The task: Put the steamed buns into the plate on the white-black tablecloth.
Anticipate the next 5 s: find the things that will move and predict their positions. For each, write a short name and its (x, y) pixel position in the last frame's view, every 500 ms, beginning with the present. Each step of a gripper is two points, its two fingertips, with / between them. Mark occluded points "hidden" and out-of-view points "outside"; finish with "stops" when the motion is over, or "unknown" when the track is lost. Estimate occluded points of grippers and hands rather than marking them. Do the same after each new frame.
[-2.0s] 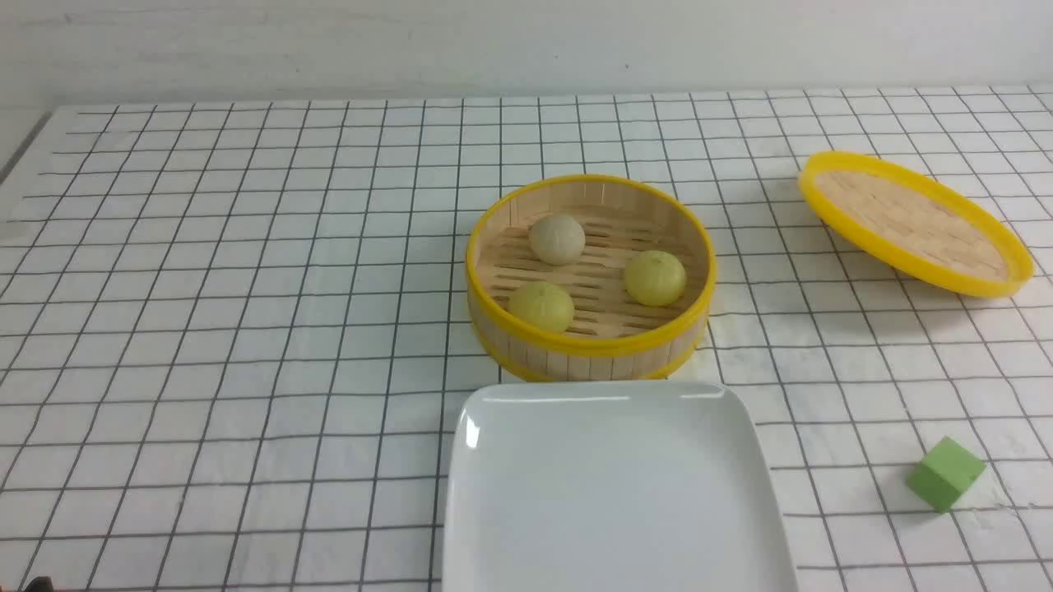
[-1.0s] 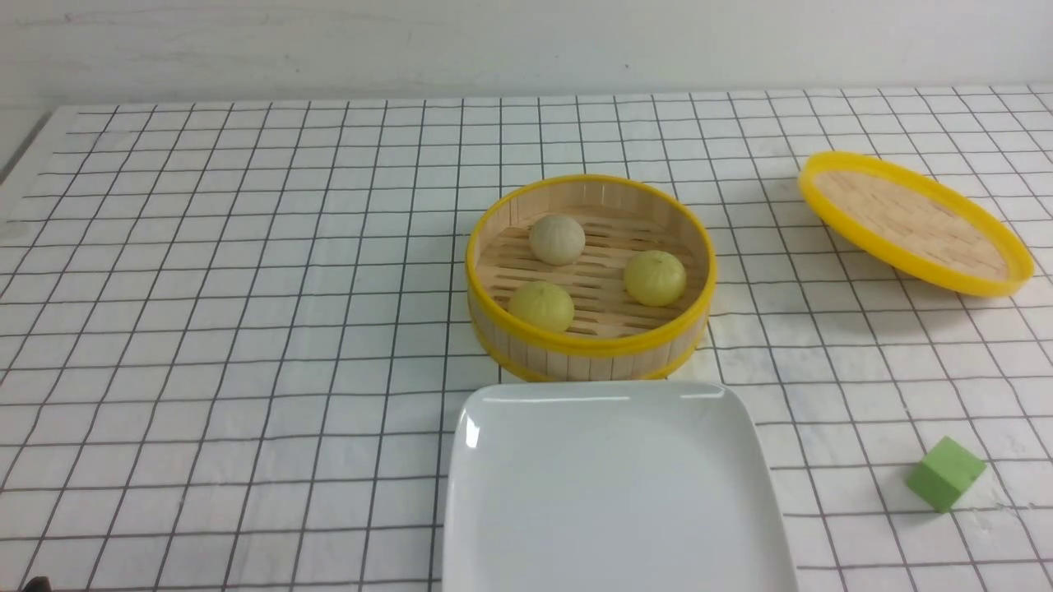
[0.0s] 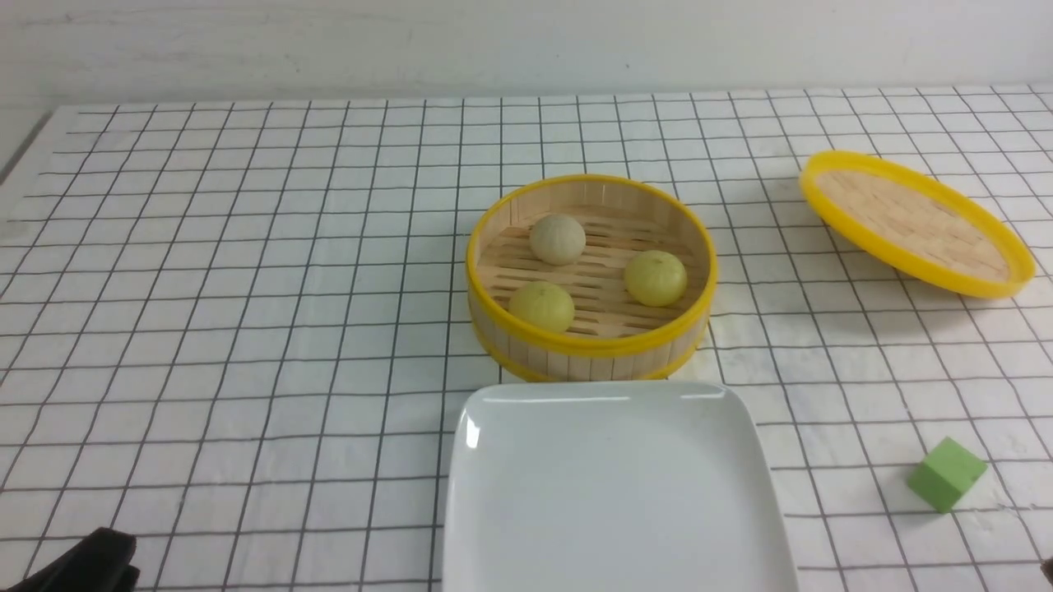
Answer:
yellow steamed bun: (655, 278) (655, 278) (655, 278) (655, 278) (677, 252) (699, 345) (695, 470) stops
yellow steamed bun: (541, 309) (541, 309) (541, 309) (541, 309) (541, 309) (541, 309) (541, 309) (541, 309) (541, 309) (536, 274) (522, 177)
robot's left gripper: (117, 574)/(114, 546) outside outside (226, 576)/(255, 565) (224, 575)/(257, 563) (223, 574)/(258, 561) (241, 494)/(273, 478) (364, 337)/(364, 337) (510, 283)/(548, 285) (529, 297)/(534, 298) (503, 121)/(507, 122)
robot's right gripper: outside outside (830, 469)/(843, 470) (661, 283)/(703, 267) (672, 282)/(675, 280) (703, 419)/(709, 415) (731, 432)/(783, 406) outside outside outside outside

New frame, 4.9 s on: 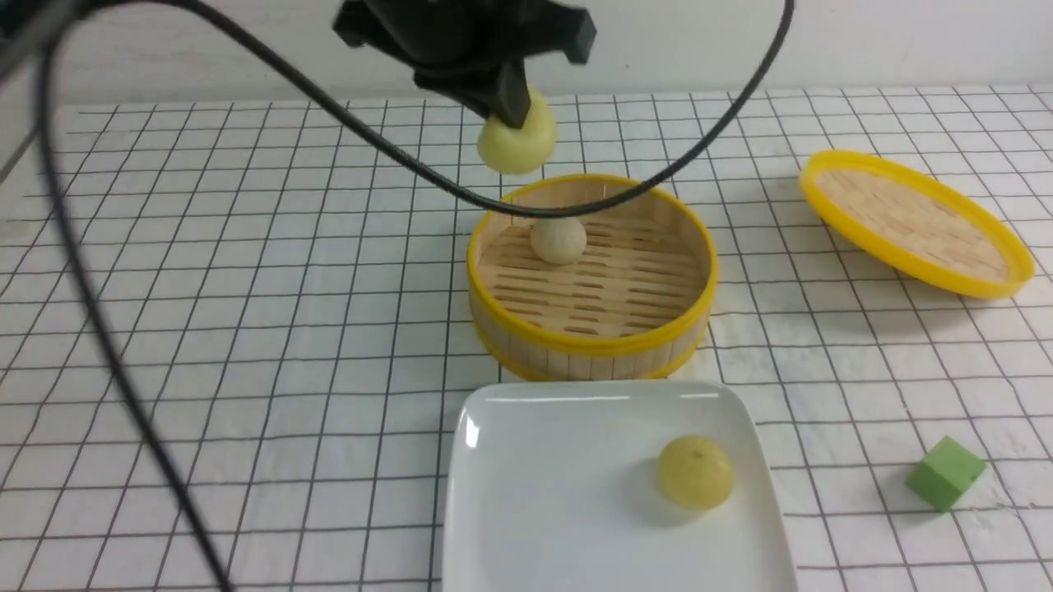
yellow steamed bun: (517, 135) (541, 348) (548, 473) stops
white steamed bun: (556, 238) (556, 238) hidden (556, 238) (557, 241) (530, 134) (588, 357) (637, 557) stops
robot's left gripper: (514, 119)/(517, 120) (559, 426)/(575, 429) (554, 382)/(620, 387) (553, 205)/(563, 204) (532, 220)/(581, 221) (529, 124)/(533, 124) (514, 457)/(519, 459) (625, 535)/(653, 547) (608, 464)/(665, 491) (624, 445)/(624, 445) (620, 443)/(621, 443)

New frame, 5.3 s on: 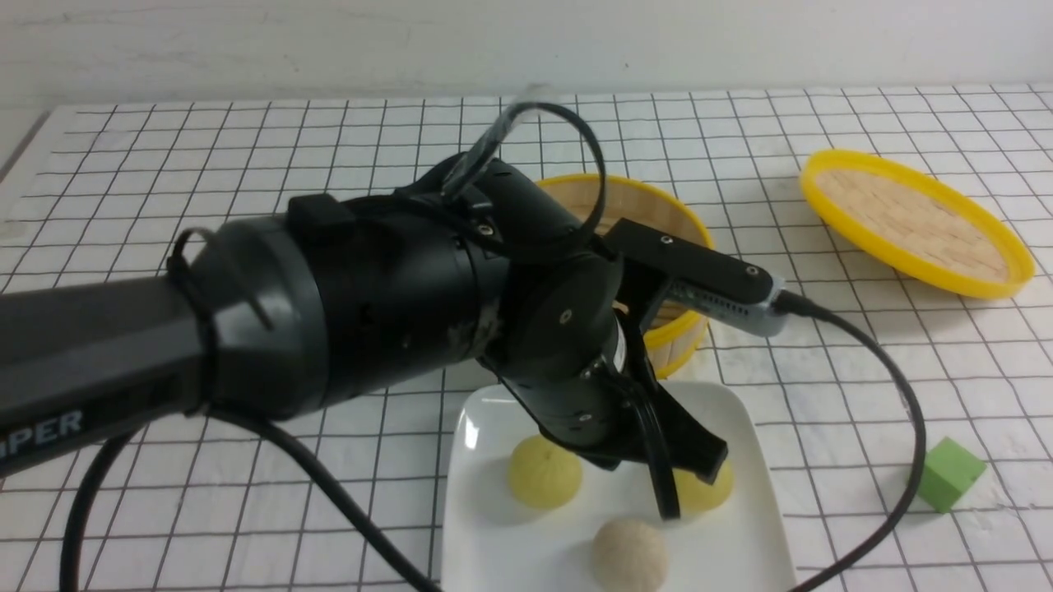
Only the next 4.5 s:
robot's left gripper: (620, 442)/(621, 443) (542, 284)/(544, 285) (337, 413)/(340, 414) (419, 432)/(424, 434) (270, 443)/(277, 445) (60, 581)/(70, 580) outside outside outside outside

